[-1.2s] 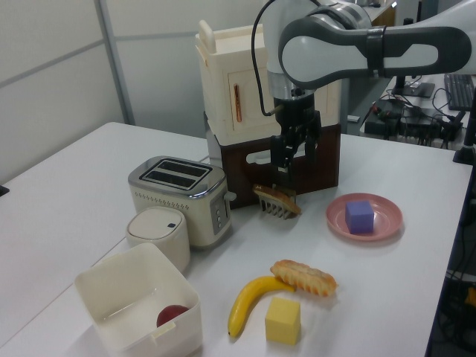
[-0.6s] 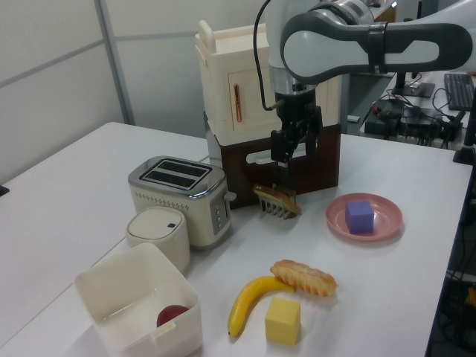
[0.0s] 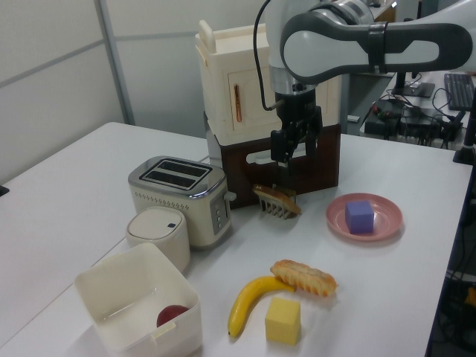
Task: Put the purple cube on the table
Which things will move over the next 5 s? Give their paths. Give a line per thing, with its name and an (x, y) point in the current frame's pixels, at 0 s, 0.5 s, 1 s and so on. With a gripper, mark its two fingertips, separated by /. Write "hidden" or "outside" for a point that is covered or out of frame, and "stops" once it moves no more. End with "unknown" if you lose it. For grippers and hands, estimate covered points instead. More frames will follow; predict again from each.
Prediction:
purple cube: (359, 217) (359, 217) (359, 217) (359, 217) (360, 217) (369, 216) (376, 216) (376, 216) (376, 216) (372, 213) (343, 218)
gripper: (310, 156)/(288, 175) (309, 159)/(287, 178) (322, 153)/(308, 171) (338, 177)/(333, 195) (348, 209)/(350, 230) (352, 213)/(352, 224) (357, 204)/(357, 204) (366, 190)/(366, 204) (385, 199)/(383, 217) (381, 209)/(380, 221) (348, 199)/(344, 209)

